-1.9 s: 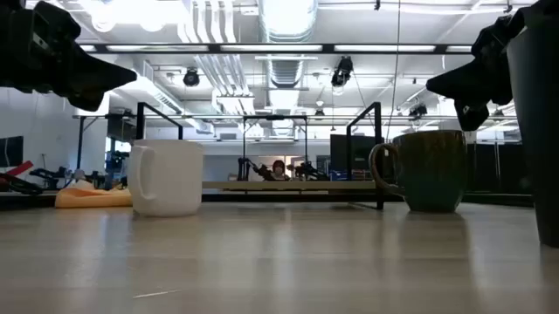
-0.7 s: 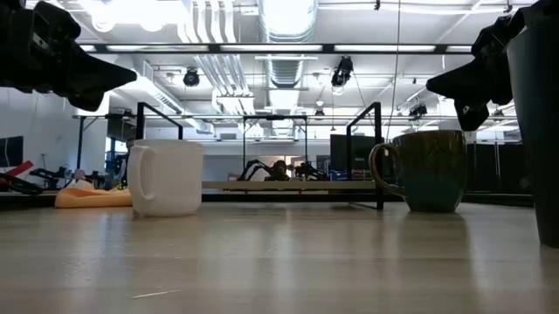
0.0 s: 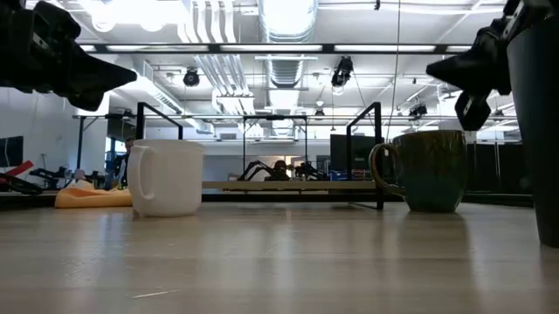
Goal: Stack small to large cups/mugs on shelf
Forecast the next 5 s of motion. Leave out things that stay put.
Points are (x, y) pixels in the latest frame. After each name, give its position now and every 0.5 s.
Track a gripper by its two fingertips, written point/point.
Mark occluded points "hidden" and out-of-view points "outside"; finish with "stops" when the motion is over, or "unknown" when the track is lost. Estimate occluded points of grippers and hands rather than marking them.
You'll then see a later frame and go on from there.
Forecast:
tall black cup: (552, 133) (552, 133) (552, 133) (552, 133) (552, 133) (552, 133) (552, 133) (552, 133) (545, 109) (360, 37) (324, 66)
robot's left gripper: (129, 77)/(129, 77) (133, 80)/(133, 80) (137, 26)/(137, 26) outside outside outside stops
robot's right gripper: (425, 69)/(425, 69) outside outside (528, 11)/(527, 14) outside (526, 21)/(521, 34) (552, 27)/(547, 39) outside/(557, 62) outside (342, 2)/(342, 2) (335, 48)/(335, 48)

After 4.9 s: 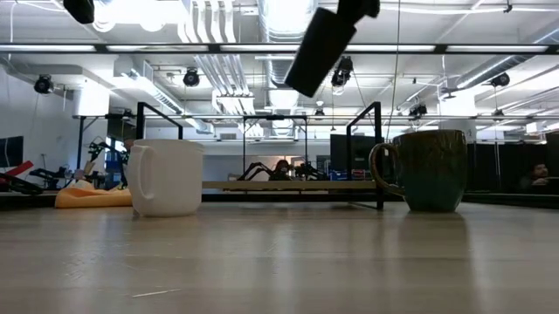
tall black cup: (320, 52) (340, 120) (333, 132) (327, 145) (324, 148) stops
robot's right gripper: (333, 38)/(333, 38) (338, 99)/(338, 99) (328, 127)/(328, 127) (321, 120)/(320, 120) (324, 122)/(324, 122) (329, 95)/(329, 95) (346, 19)/(347, 23) (417, 52)/(418, 55) (463, 107)/(463, 108) (434, 117)/(434, 118) (428, 128)/(427, 129)

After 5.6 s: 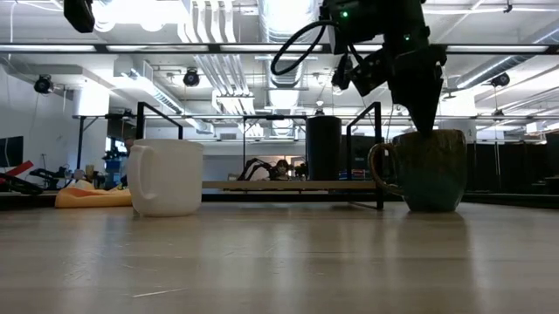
green and brown glazed mug: (424, 171) (422, 169) (329, 87) (273, 93) (269, 126) (273, 131) (273, 137) (270, 140) (266, 141) (266, 143) (264, 146)
robot's right gripper: (425, 140)/(424, 140) (433, 148)/(433, 148) (349, 57)/(349, 59) (267, 63)/(267, 64) (279, 105)/(280, 105) (282, 112)/(282, 113) (280, 119)/(280, 119) (278, 118)/(278, 118) (271, 118)/(271, 119) (269, 119)/(270, 119) (266, 123)/(267, 124)

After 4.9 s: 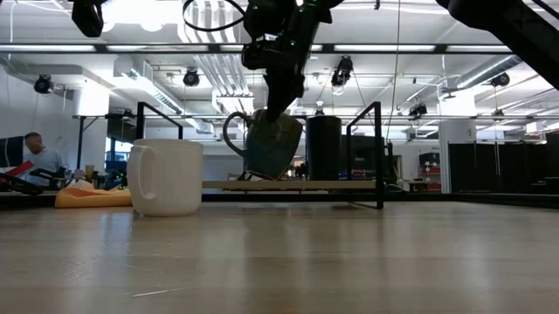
robot's left gripper: outside outside outside outside outside (145, 8)/(145, 8) (142, 78)/(142, 78) (165, 119)/(165, 118) (197, 112)/(203, 105) (202, 143)/(210, 138) (201, 150)/(210, 146)
robot's right gripper: (268, 120)/(269, 121) (258, 126)/(260, 127) (261, 93)/(263, 95) (255, 75)/(255, 75) (248, 49)/(248, 49) (309, 45)/(309, 45) (317, 10)/(317, 10) outside outside stops

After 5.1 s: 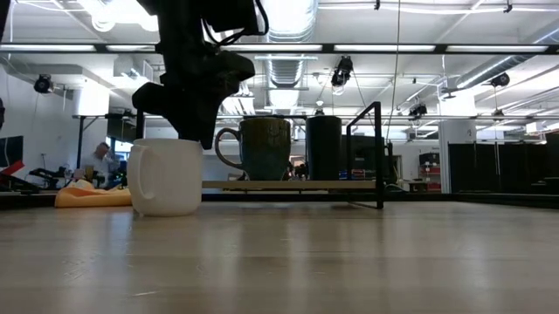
white mug: (165, 178) (173, 173) (179, 152) (187, 140) (185, 146) (187, 149) (188, 154) stops
robot's left gripper: (201, 150)/(210, 146) (201, 146)/(202, 146) (201, 114)/(201, 114) (199, 114)/(199, 114) (198, 123)/(198, 123) (197, 127)/(197, 127) (203, 138)/(203, 138) (204, 137)/(204, 137) (205, 136)/(205, 136) (221, 117)/(223, 117) (231, 116)/(231, 116)

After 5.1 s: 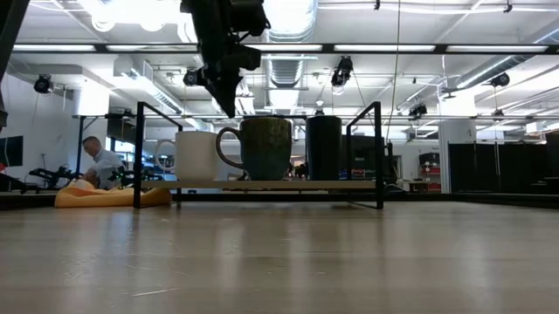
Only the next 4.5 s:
robot's left gripper: (234, 116)/(234, 116) (236, 127)/(236, 127) (242, 135)/(242, 135) (248, 134)/(248, 134) (242, 113)/(242, 113) (250, 76)/(250, 76) (247, 55)/(247, 55) outside outside outside

